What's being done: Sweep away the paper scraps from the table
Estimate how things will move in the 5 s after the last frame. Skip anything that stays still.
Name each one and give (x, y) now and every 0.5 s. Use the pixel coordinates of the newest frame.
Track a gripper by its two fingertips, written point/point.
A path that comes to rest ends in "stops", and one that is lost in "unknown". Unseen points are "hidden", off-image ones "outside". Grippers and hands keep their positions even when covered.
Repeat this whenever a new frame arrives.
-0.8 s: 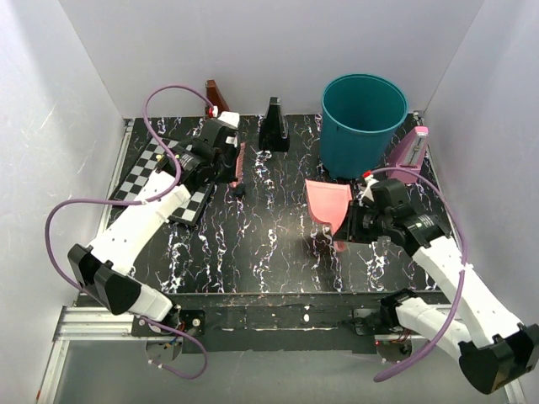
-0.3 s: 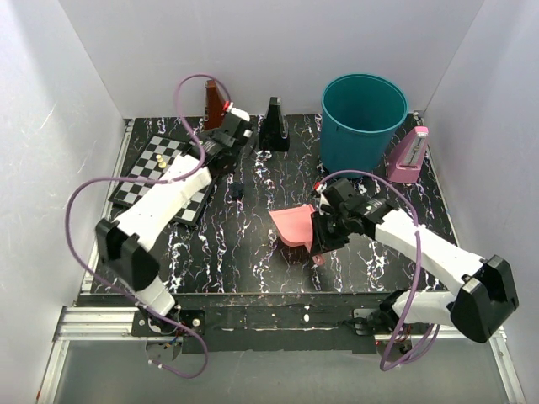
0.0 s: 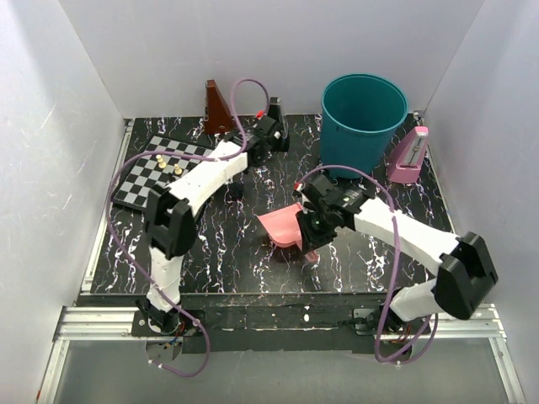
pink dustpan: (286, 229) (288, 236) (286, 236) (286, 241) (286, 225) (297, 160) (328, 107) (348, 77) (376, 61) (375, 70) (331, 84)
pink hand brush: hidden hidden (251, 195) (274, 198) hidden hidden (215, 187) (219, 186) (222, 187) stops
dark crumpled paper scrap: (237, 190) (239, 192) (255, 208) (284, 226) (291, 215) (309, 157) (339, 114) (354, 91) hidden hidden hidden
robot's left gripper: (224, 162)/(225, 163) (238, 180)/(239, 181) (255, 194)/(256, 195) (276, 201)/(278, 202) (228, 167)/(230, 167) (197, 185)/(199, 185) (204, 198)/(206, 199) (210, 198)/(212, 198) (212, 199)/(214, 199) stops
robot's right gripper: (304, 250)/(310, 249) (308, 252)/(313, 249) (308, 253)/(312, 249) (308, 258)/(313, 255) (311, 250)/(316, 246) (313, 193)/(319, 191) (336, 139)/(342, 140) (345, 105)/(347, 109) (368, 91)/(366, 95) (366, 99)/(363, 103) (338, 116)/(337, 118)

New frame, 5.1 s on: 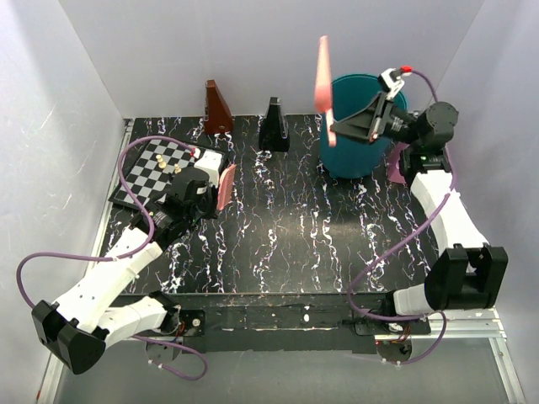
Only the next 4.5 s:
pink dustpan: (324, 86) (312, 123) (300, 159) (290, 176) (290, 180) (294, 180) stops
pink hand brush: (224, 189) (225, 190) (225, 191) (226, 191) (226, 193) (229, 194) (238, 196) (237, 205) (234, 211) (234, 211)
robot's left gripper: (214, 200)/(216, 200) (214, 200)/(216, 200) (215, 201)/(217, 201) (216, 201)/(217, 201) (217, 202)/(218, 202) (218, 202)/(219, 203) (229, 204)/(231, 205) (226, 187)/(256, 187) (182, 180)/(217, 181) (171, 200)/(205, 199)
robot's right gripper: (330, 125)/(330, 127) (309, 186)/(314, 186) (314, 210)/(319, 209) (304, 193)/(309, 192) (300, 198)/(312, 195) (306, 199)/(318, 194) (329, 224)/(341, 221) (334, 229)/(345, 225) (345, 224)/(356, 222) (385, 217)/(403, 219)

